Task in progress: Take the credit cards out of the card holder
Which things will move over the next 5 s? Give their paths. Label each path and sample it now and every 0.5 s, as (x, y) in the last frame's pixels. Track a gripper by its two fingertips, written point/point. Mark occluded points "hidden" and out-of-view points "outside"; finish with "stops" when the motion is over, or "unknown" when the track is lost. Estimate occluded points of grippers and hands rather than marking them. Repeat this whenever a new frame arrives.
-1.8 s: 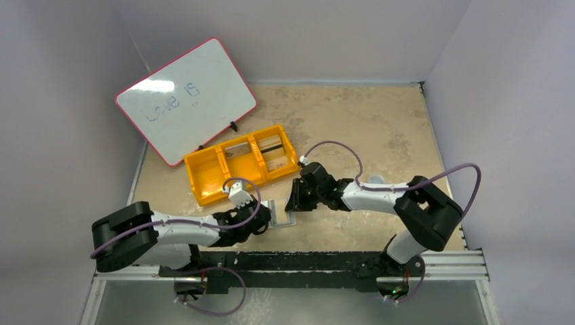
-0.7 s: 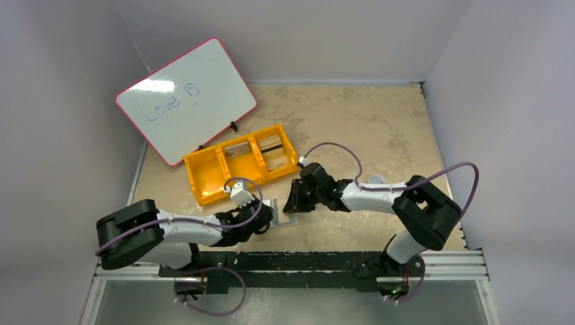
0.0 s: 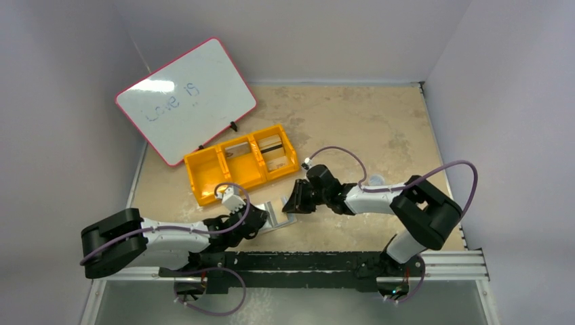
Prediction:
gold credit card: (279, 212) (279, 212) (279, 212) (278, 211) (276, 212) (274, 213) (272, 215) (273, 215) (271, 215) stops
left gripper: (266, 221)/(264, 215) (266, 221)/(264, 215) (266, 221)/(264, 215) (265, 221)/(264, 215) (263, 222)/(261, 216) (259, 224)/(257, 217) (255, 225)/(254, 219) (255, 225)/(253, 219) (255, 225)/(253, 219) stops
right gripper: (282, 210)/(287, 213) (283, 210)/(287, 213) (285, 210)/(288, 213) (281, 208)/(285, 211) (277, 207)/(282, 209) (275, 207)/(280, 209) (273, 207)/(279, 209) (272, 208)/(278, 210) (270, 208)/(275, 209) (265, 208)/(271, 209) (263, 208)/(270, 209)

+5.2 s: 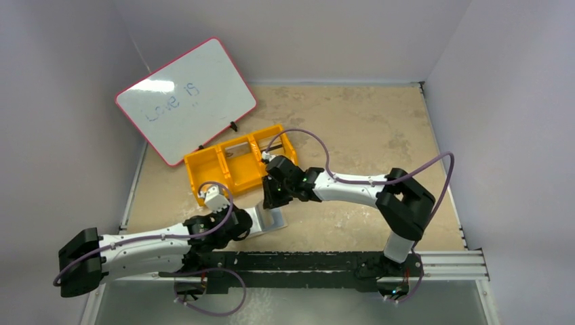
card holder with clear sleeves: (263, 220) (263, 220) (264, 219) (265, 219) (266, 219) (269, 219) (268, 220) (267, 221) (271, 218) (277, 215) (279, 215)
gold credit card: (267, 215) (269, 216) (270, 216) (270, 215) (269, 215) (266, 217) (258, 222) (258, 222) (261, 219) (267, 216) (269, 215)
right gripper: (264, 207)/(271, 208) (268, 207)/(275, 207) (269, 211)/(276, 212) (270, 215)/(278, 215) (270, 215)/(278, 215) (263, 206)/(271, 207) (251, 214)/(259, 214) (256, 214)/(263, 214) (262, 219)/(270, 219) (271, 213)/(277, 215) (271, 212)/(276, 215)

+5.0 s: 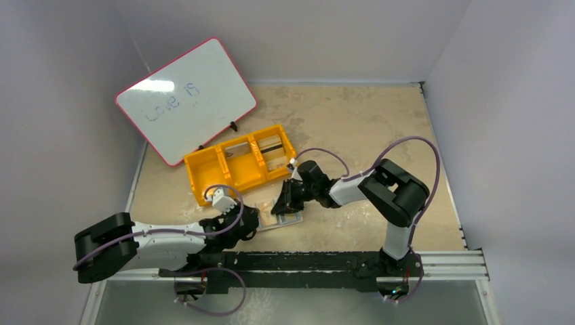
left gripper: (259, 220)/(257, 214) (259, 219)/(257, 213) (259, 218)/(257, 213) (264, 219)/(262, 213) (269, 220)/(268, 214) (272, 220)/(271, 213) stops
right gripper: (271, 212)/(276, 215) (273, 212)/(277, 215) (277, 213)/(279, 215) (277, 213)/(280, 215) (277, 213)/(280, 215) (278, 213)/(281, 215) (280, 212)/(282, 215) (281, 212)/(283, 215) stops

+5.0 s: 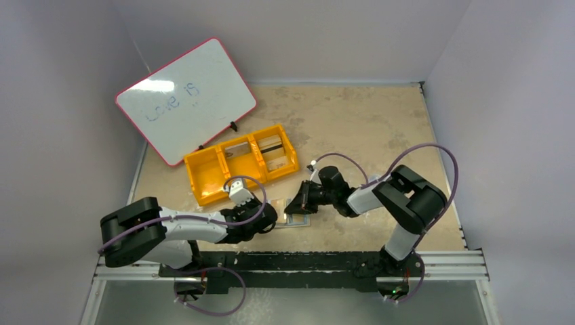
card holder with clear sleeves: (287, 213) (287, 213) (286, 213) (282, 214) (276, 217) stops
gold credit card: (279, 211) (282, 211) (291, 202) (293, 172) (284, 137) (275, 141) (277, 140) (275, 140) (272, 141) stops
left gripper: (275, 219)/(274, 213) (275, 219)/(274, 213) (274, 219)/(273, 213) (268, 219)/(267, 212) (256, 214)/(255, 206) (242, 194)/(241, 187) (244, 176)/(241, 170) (254, 165)/(251, 159) (263, 154)/(261, 148) (266, 149)/(264, 143) (266, 148)/(264, 145)
right gripper: (285, 210)/(287, 213) (287, 210)/(289, 213) (296, 201)/(297, 204) (297, 171)/(299, 173) (286, 136)/(288, 138) (278, 137)/(279, 139) (279, 139)/(281, 141) (278, 139)/(280, 142) (277, 140)/(280, 142) (276, 136)/(278, 141) (275, 132)/(277, 142)

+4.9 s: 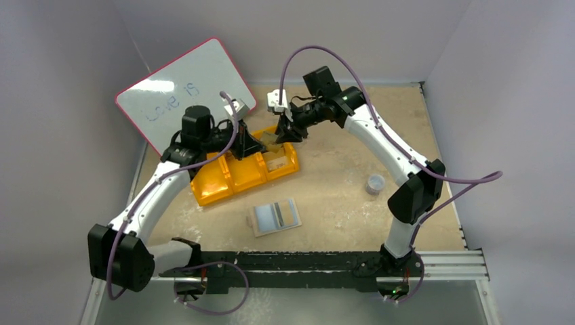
gold credit card: (270, 141) (268, 137) (266, 134) (272, 139) (273, 142) (275, 146) (276, 146) (277, 146) (277, 145) (277, 147) (278, 150)
left gripper: (266, 149)/(264, 145) (266, 145)/(265, 142) (266, 144)/(265, 141) (235, 164)/(243, 139) (227, 168)/(231, 144) (219, 172)/(221, 148) stops

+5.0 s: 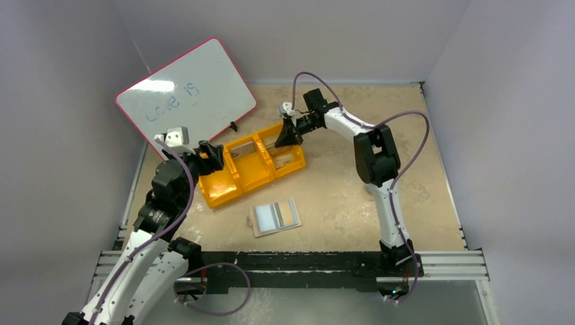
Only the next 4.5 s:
left gripper: (222, 169)/(223, 145) (223, 169)/(223, 146) (226, 171)/(229, 151) (256, 198)/(261, 185) (270, 217)/(275, 208) (270, 221)/(274, 212) (268, 222)/(272, 213) (266, 221)/(270, 213) stops
right gripper: (275, 145)/(278, 146) (276, 133)/(276, 140) (289, 119)/(282, 135) (293, 169)/(298, 180) (288, 203)/(298, 209) (285, 208)/(294, 212) (285, 208)/(292, 211) (280, 209)/(286, 211) (273, 209)/(280, 210) (270, 208)/(277, 209)

